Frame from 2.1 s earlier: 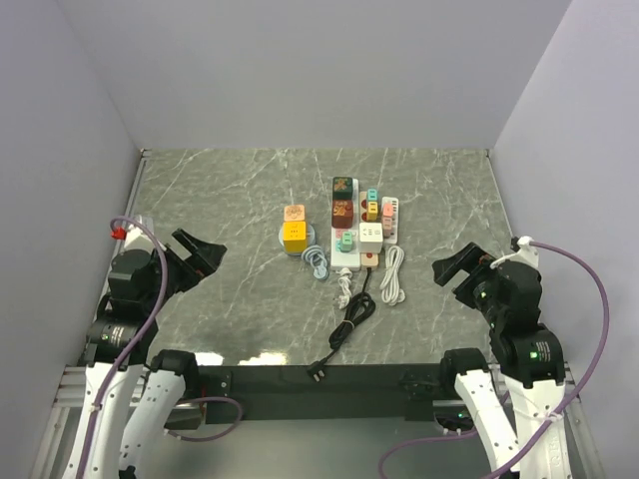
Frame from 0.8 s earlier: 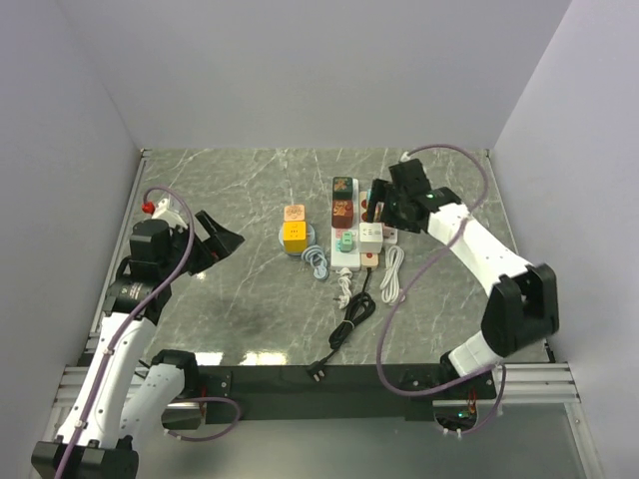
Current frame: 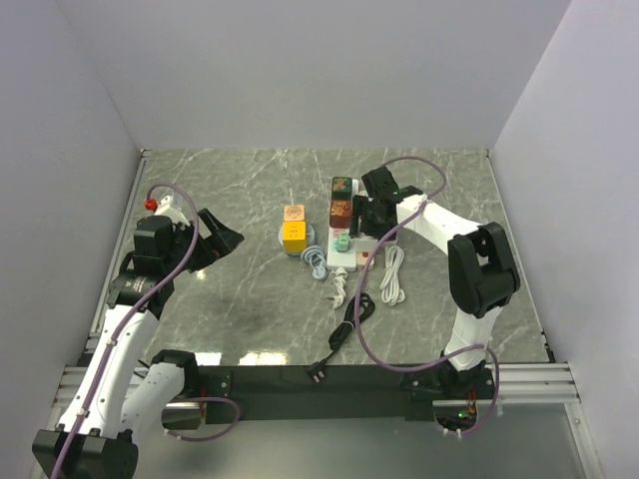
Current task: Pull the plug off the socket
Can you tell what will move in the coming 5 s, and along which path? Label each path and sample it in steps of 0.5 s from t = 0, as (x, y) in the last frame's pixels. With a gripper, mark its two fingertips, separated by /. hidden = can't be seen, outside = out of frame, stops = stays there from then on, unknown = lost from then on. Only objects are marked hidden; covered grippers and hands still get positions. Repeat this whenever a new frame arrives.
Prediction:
small white power strip: (389, 221) (389, 221) (389, 221) (389, 221) (389, 221) (389, 224) (385, 238) (374, 264) (374, 269) (377, 269) (382, 268)
dusty pink plug: hidden (387, 227) (387, 227) (387, 227) (387, 227) (389, 229) (387, 244) (380, 271) (380, 276) (382, 275) (385, 270)
salmon pink plug: hidden hidden hidden (387, 211) hidden hidden hidden (377, 255) (378, 260) stops
beige power strip with red sockets: (366, 229) (340, 223) (325, 221) stops
white cube adapter: (366, 237) (339, 230) (323, 228) (323, 229) (323, 229) (323, 229) (323, 229) (323, 229) hidden hidden hidden
large white power strip: (343, 226) (316, 221) (303, 220) stops
dark green cube adapter: (341, 188) (313, 183) (301, 182) stops
dark red cube adapter: (340, 214) (312, 209) (299, 207) (299, 207) (299, 207) (299, 207) (299, 207) hidden (299, 207) stops
mint green plug: (342, 242) (315, 236) (299, 234) (299, 234) (299, 234) hidden hidden hidden hidden hidden hidden
yellow cube adapter: (295, 237) (276, 232) (260, 232) (260, 232) hidden hidden hidden (260, 232) stops
peach cube adapter: (295, 216) (285, 214) (268, 213) (268, 213) hidden (268, 213) stops
round light blue socket: (297, 237) (283, 236) (268, 235) (268, 235) hidden hidden hidden hidden (268, 235) stops
robot's left gripper: (215, 250)/(241, 236) (214, 250)/(241, 236) (216, 250)/(242, 236) (261, 248)/(289, 241) (288, 255)/(320, 250) (281, 247)/(313, 240) (289, 252)/(320, 244) (324, 253)/(354, 245) (353, 252)/(382, 243) (365, 252)/(374, 250) (372, 248)/(372, 248)
robot's right gripper: (351, 237)/(375, 240) (324, 231)/(347, 233) (326, 207)/(357, 211) (377, 201)/(408, 209) (377, 219)/(401, 223) (382, 229)/(389, 231) (379, 256)/(387, 258) (374, 276)/(382, 278) (374, 278)/(381, 280) (375, 278)/(382, 280) (381, 272)/(389, 275)

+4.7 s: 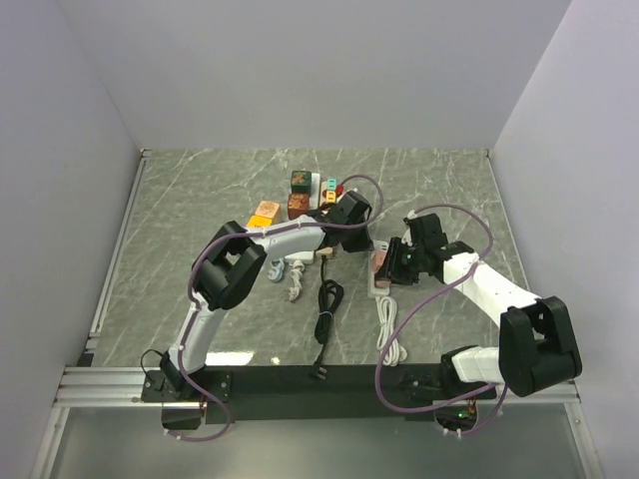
small white power strip: (378, 268) (383, 267) (385, 266) (385, 266) (385, 266) (385, 266) (385, 266) (385, 266) (383, 266) (376, 264) (370, 258)
dusty pink plug: (382, 274) (386, 268) hidden (487, 237) (486, 241) hidden hidden hidden hidden hidden hidden
robot's left gripper: (370, 249)/(372, 249) (367, 253)/(367, 253) (362, 255)/(362, 255) (359, 255)/(359, 255) (356, 262)/(356, 262) (350, 261)/(350, 261) (342, 262)/(342, 262) (343, 262)/(343, 262) (346, 260)/(346, 260) (354, 269)/(370, 267) (357, 278)/(375, 276)
robot's right gripper: (377, 277)/(384, 280) (380, 264)/(388, 267) (405, 241)/(413, 245) (472, 226)/(478, 232) (487, 237)/(498, 248) (476, 218)/(497, 236) (382, 240)/(404, 246) (370, 249)/(389, 251) (376, 262)/(387, 263) (370, 259)/(379, 261) (369, 249)/(377, 253)

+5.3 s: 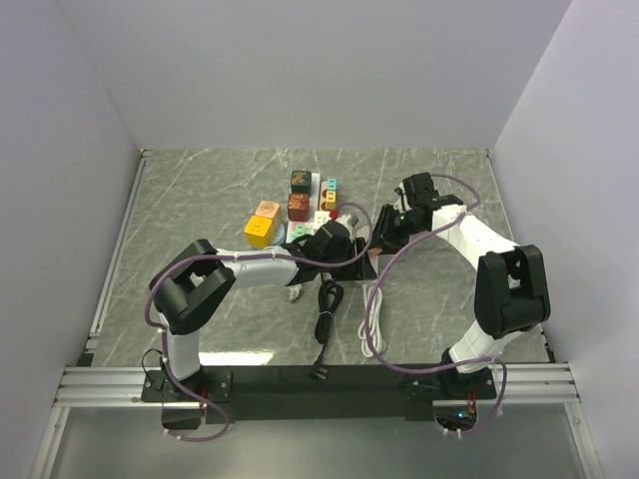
small white power strip: (368, 255) (372, 250) (383, 243) (384, 244) (378, 246) (367, 246) (356, 243) (335, 207) (209, 196) (174, 203) (166, 210)
salmon pink plug: (375, 249) (380, 245) (391, 241) (391, 242) (390, 245) (413, 254) (461, 266) (480, 277) stops
robot's left gripper: (360, 276)/(376, 275) (363, 272)/(374, 271) (375, 265)/(385, 264) (373, 272)/(383, 271) (373, 262)/(382, 260) (349, 266)/(358, 264) (349, 266)/(359, 264) (342, 235)/(351, 232) (217, 224)/(227, 216) (165, 243)/(175, 237) (160, 227)/(170, 223)
robot's right gripper: (365, 248)/(372, 252) (370, 246)/(377, 249) (384, 239)/(391, 243) (381, 246)/(388, 250) (380, 236)/(388, 239) (388, 233)/(396, 237) (457, 257)/(464, 264) (481, 283)/(487, 290) (471, 265)/(491, 287) (444, 230)/(469, 252) (402, 231)/(431, 247)

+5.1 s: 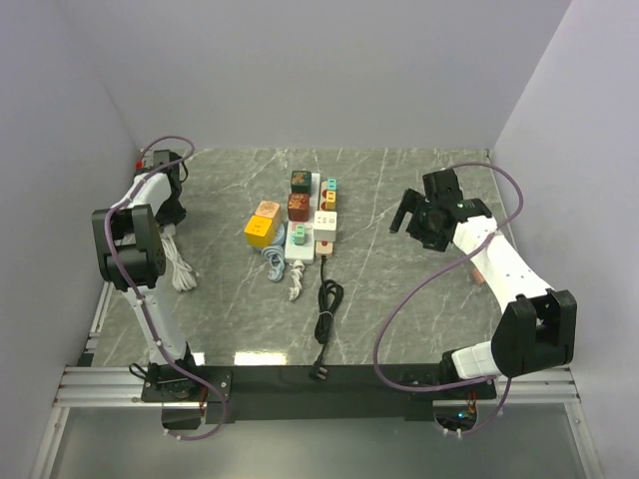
beige power strip with red sockets: (326, 222) (326, 222) (326, 222) (331, 231) (345, 258) (345, 269) stops
white cube adapter: (324, 226) (324, 226) (324, 226) (333, 237) (354, 267) (357, 281) stops
small yellow plug: (330, 200) (330, 200) hidden hidden (356, 247) (357, 250) (355, 249) (357, 251) stops
small teal plug: (332, 185) (332, 185) hidden hidden (355, 231) (358, 236) (356, 235) (359, 236) stops
robot's left gripper: (161, 230)/(171, 226) (150, 227)/(179, 211) (207, 227)/(238, 210) (218, 246)/(246, 229) (278, 239)/(307, 227) (316, 250)/(345, 242) (325, 263)/(347, 260) (337, 265)/(347, 264) (347, 265)/(357, 264) (339, 268)/(349, 266) (341, 263)/(351, 262)
robot's right gripper: (393, 231)/(423, 245) (368, 221)/(398, 229) (318, 212)/(348, 213) (319, 222)/(340, 223) (345, 262)/(366, 263) (349, 273)/(365, 279) (347, 269)/(362, 277) (346, 271)/(361, 279) (359, 272)/(372, 281) (348, 276)/(362, 284) (353, 269)/(367, 279)

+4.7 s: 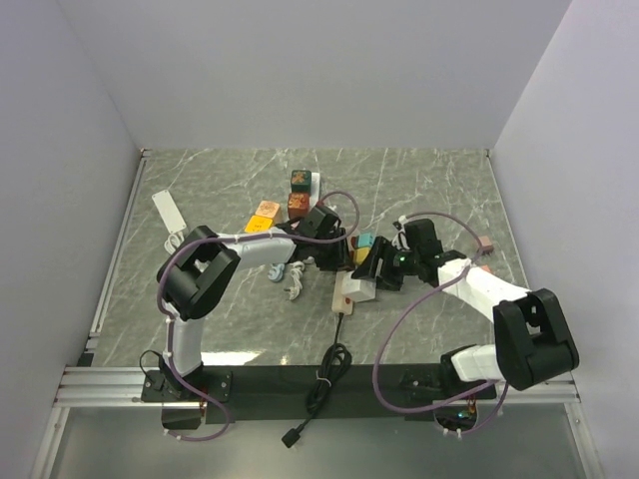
beige power strip with red sockets: (345, 270) (342, 265) (348, 274) (344, 264) (355, 270) (361, 273) (356, 269) (352, 266) (349, 266) (339, 263) (338, 262)
white cube adapter: (359, 285) (357, 278) (359, 290) (359, 278) (369, 285) (374, 288) (371, 283) (371, 276) (393, 265) (449, 252) (458, 245)
small yellow plug: (362, 255) (359, 249) (365, 259) (361, 247) (371, 254) (377, 258) (373, 253) (369, 249) (367, 250) (358, 250) (357, 250)
small teal plug: (365, 241) (361, 235) (369, 245) (364, 233) (374, 240) (380, 243) (375, 239) (370, 235) (368, 236) (360, 236) (359, 236)
robot's left gripper: (342, 268)/(352, 267) (340, 263)/(350, 261) (345, 272)/(355, 271) (342, 261)/(351, 260) (350, 260)/(359, 258) (358, 273)/(367, 272) (348, 263)/(357, 262) (349, 264)/(359, 263) (345, 263)/(354, 262) (336, 260)/(347, 260) (334, 260)/(345, 260)
robot's right gripper: (354, 275)/(369, 284) (352, 268)/(366, 278) (353, 281)/(369, 290) (355, 266)/(369, 276) (365, 264)/(379, 274) (372, 280)/(385, 290) (360, 266)/(373, 277) (367, 268)/(380, 278) (391, 254)/(406, 266) (448, 244)/(465, 259) (460, 231)/(476, 243)

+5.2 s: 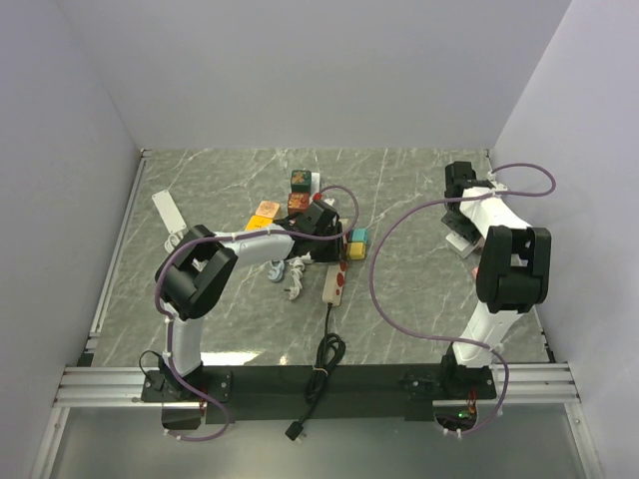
beige power strip with red sockets: (338, 262) (338, 262) (338, 262) (338, 262) (338, 262) (345, 267) (353, 271) (354, 270) (349, 277) (352, 274) (355, 275)
white cube adapter: (461, 242) (449, 255) (448, 256) (448, 256) (448, 256) hidden hidden hidden (448, 256) (448, 256) hidden
small yellow plug: (356, 250) (356, 250) (356, 250) (356, 250) (356, 250) (365, 255) (374, 260) (375, 260) (370, 267) (372, 266) (376, 267)
small teal plug: (358, 236) (358, 236) (358, 236) (358, 236) (358, 236) (368, 240) (379, 244) (380, 243) (375, 252) (378, 250) (383, 251)
robot's left gripper: (335, 260)/(345, 260) (334, 260)/(345, 260) (335, 261)/(345, 260) (336, 261)/(346, 260) (335, 262)/(345, 260) (340, 268)/(349, 267) (352, 269)/(361, 268) (350, 268)/(359, 267) (346, 273)/(356, 272) (348, 273)/(357, 272) (353, 271)/(362, 270)
robot's right gripper: (459, 231)/(476, 244) (454, 210)/(478, 231) (365, 242)/(383, 254) (351, 241)/(361, 249) (348, 249)/(353, 253) (357, 258)/(361, 262) (372, 259)/(377, 263) (367, 259)/(372, 263) (366, 262)/(371, 267) (368, 265)/(372, 270) (374, 261)/(379, 266)

